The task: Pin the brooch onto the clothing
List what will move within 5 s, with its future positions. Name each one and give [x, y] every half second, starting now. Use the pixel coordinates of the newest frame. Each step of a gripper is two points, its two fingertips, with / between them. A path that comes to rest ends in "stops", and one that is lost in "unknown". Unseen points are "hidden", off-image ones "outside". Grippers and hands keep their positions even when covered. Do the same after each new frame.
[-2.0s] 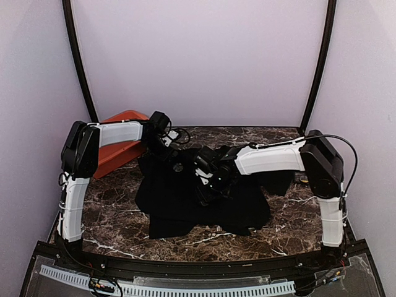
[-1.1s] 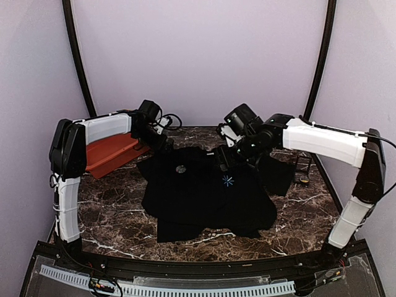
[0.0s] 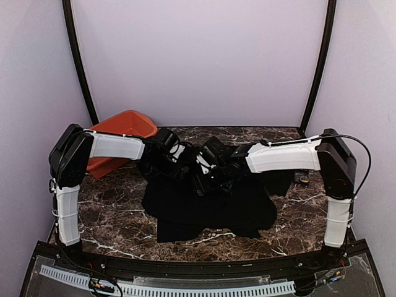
robot's left gripper: [171, 171]/[188, 179] [174, 173]/[189, 179] [177, 173]/[188, 177] [184, 176]/[184, 176] [183, 165]/[183, 165] [183, 161]/[185, 162] [179, 173]/[185, 174] [176, 174]/[193, 177] [181, 177]/[197, 178] [183, 180]/[196, 181] [175, 153]/[184, 167]
robot's right gripper: [193, 190]/[208, 185] [185, 198]/[199, 193] [190, 199]/[190, 199] [194, 201]/[194, 201] [189, 189]/[191, 188] [187, 202]/[197, 197] [190, 199]/[190, 199] [197, 194]/[197, 194] [195, 189]/[195, 189] stops

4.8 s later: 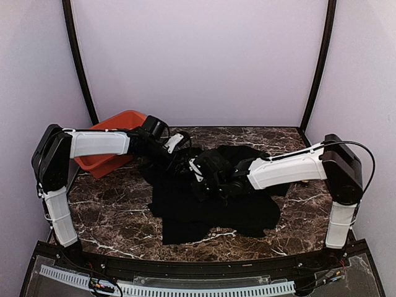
black T-shirt: [213, 192] [213, 195] [214, 198] [214, 200] [215, 201] [215, 201] [215, 201] [213, 197] [212, 194] stops
round dark grey brooch: [183, 170] [184, 178] [184, 181] [185, 183] [185, 185] hidden hidden hidden hidden hidden hidden
robot's left gripper: [176, 161]/[190, 171] [185, 168]/[183, 187] [197, 180]/[190, 194] [195, 182]/[190, 196] [199, 183]/[193, 198] [198, 192]/[192, 203] [196, 199]/[196, 199] [187, 178]/[187, 178] [186, 176]/[186, 176] [181, 177]/[181, 177] [178, 165]/[178, 180]
robot's right gripper: [194, 186]/[194, 186] [202, 200]/[202, 200] [205, 208]/[205, 208] [209, 205]/[209, 205] [210, 202]/[210, 202] [210, 203]/[210, 203] [209, 202]/[209, 202] [205, 198]/[213, 192] [213, 198]/[213, 198] [216, 188]/[216, 188] [215, 191]/[223, 182]

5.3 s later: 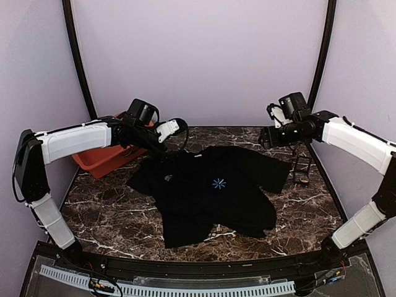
round gold brooch with white back: [304, 180] [304, 180] [305, 180] [305, 179] [304, 178] [296, 168] [266, 158] [233, 156] [218, 161] [211, 162] [208, 151]
robot's left gripper: [169, 139]/[179, 159] [173, 155]/[184, 174] [173, 155]/[185, 174] [172, 155]/[185, 174] [172, 155]/[185, 174] [174, 156]/[186, 174] [184, 163]/[188, 185] [192, 165]/[188, 191] [195, 160]/[195, 185] [199, 154]/[200, 175] [196, 148]/[201, 167]
robot's right gripper: [259, 142]/[275, 139] [291, 167]/[310, 171] [299, 175]/[315, 180] [300, 174]/[311, 179] [301, 174]/[309, 177] [300, 168]/[308, 172] [251, 147]/[256, 151] [226, 154]/[226, 159] [213, 151]/[213, 155] [206, 160]/[205, 159] [202, 143]/[204, 143]

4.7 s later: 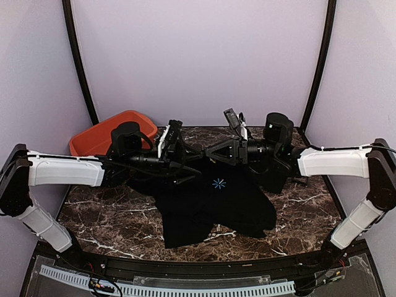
round gold brooch with white back: [212, 159] [207, 150] [204, 149] [201, 148] [199, 148] hidden hidden [184, 159] [191, 167] stops
robot's left gripper: [202, 155]/[201, 175] [191, 145]/[200, 163] [195, 147]/[207, 161] [200, 146]/[207, 153] [199, 145]/[206, 152] [202, 149]/[202, 149] [191, 144]/[192, 145] [177, 156]/[177, 157] [187, 161]/[187, 162] stops
robot's right gripper: [206, 154]/[206, 152] [201, 141]/[204, 142] [195, 141]/[199, 142] [196, 140]/[201, 140] [195, 142]/[201, 142] [196, 142]/[202, 142] [202, 139]/[211, 141] [201, 146]/[206, 153] [193, 165]/[194, 170] [195, 168]/[195, 171] [193, 169]/[194, 170]

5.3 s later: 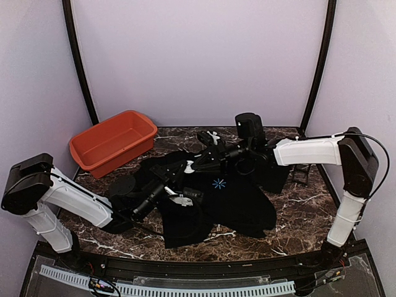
round gold brooch with white back: [189, 167] [196, 161] [218, 143] [226, 148] [223, 150] [219, 151] stops
robot's left gripper: [186, 162]/[186, 162] [185, 157]/[187, 163] [152, 101]/[176, 125] [193, 148]/[203, 159] [210, 151]/[210, 150] [211, 151]/[212, 148] [216, 153]/[217, 150] stops
robot's right gripper: [192, 168]/[192, 170] [193, 167]/[193, 167] [221, 142]/[221, 142] [230, 152]/[230, 152] [225, 154]/[225, 154] [221, 153]/[221, 153] stops

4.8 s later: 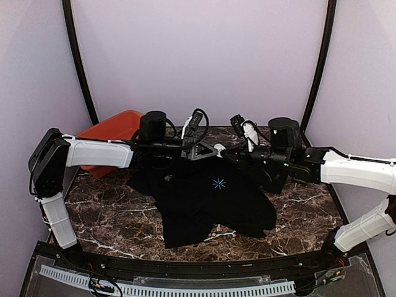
round gold brooch with white back: [220, 150] [219, 152] [220, 149] [217, 150] [210, 164] [209, 177] [210, 181] [209, 184] [206, 188] stops
robot's left gripper: [217, 153]/[217, 152] [216, 155]/[217, 155] [203, 151]/[206, 152] [164, 129]/[179, 138] [164, 141]/[176, 160] [177, 161]/[180, 179] [187, 173]/[187, 183] [190, 185]/[190, 185] [191, 179]/[191, 180] [187, 175]/[187, 183] [187, 184]/[187, 185]
robot's right gripper: [221, 153]/[221, 153] [222, 154]/[222, 154] [222, 151]/[222, 151] [219, 147]/[219, 147] [211, 163]/[211, 163] [210, 179]/[210, 179] [213, 183]/[213, 183] [213, 183]/[213, 183] [209, 191]/[209, 191] stops

